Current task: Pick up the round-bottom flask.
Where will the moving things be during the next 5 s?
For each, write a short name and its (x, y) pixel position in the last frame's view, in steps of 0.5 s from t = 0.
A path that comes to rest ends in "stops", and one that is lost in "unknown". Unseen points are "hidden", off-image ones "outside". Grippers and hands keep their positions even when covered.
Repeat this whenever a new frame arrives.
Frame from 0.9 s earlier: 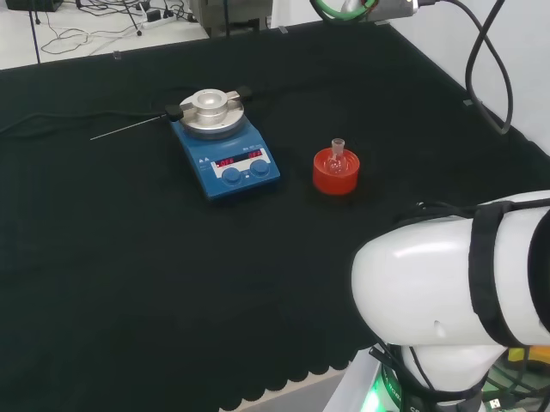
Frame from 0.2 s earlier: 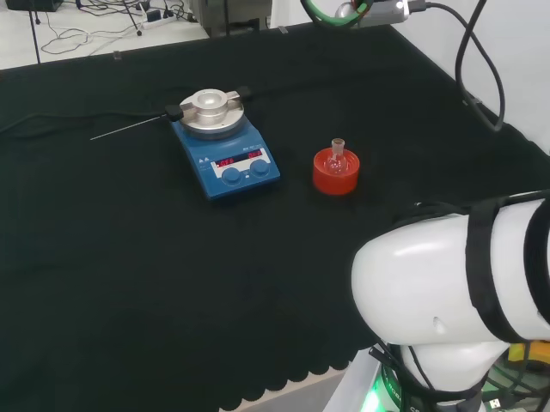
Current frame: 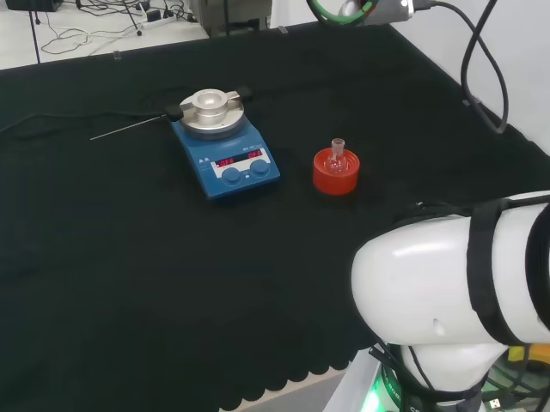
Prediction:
robot's hand: outside outside (332, 21) (340, 61) (341, 79) (342, 103) (342, 126) (341, 137) (341, 141) (341, 147) (338, 147)

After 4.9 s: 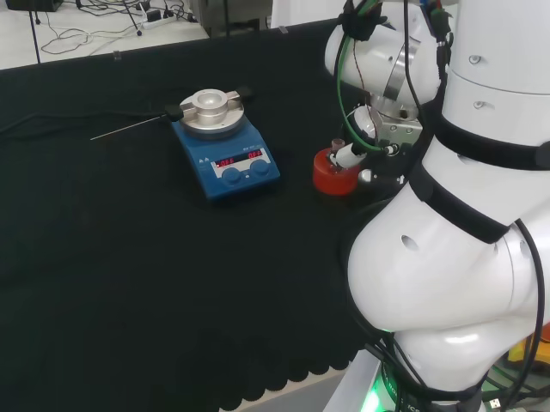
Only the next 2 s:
small glass round-bottom flask: (337, 158) (337, 156) (337, 155) (338, 154) (333, 137)
robot's hand: (339, 148) (337, 146) (338, 147) (342, 144) (339, 127)

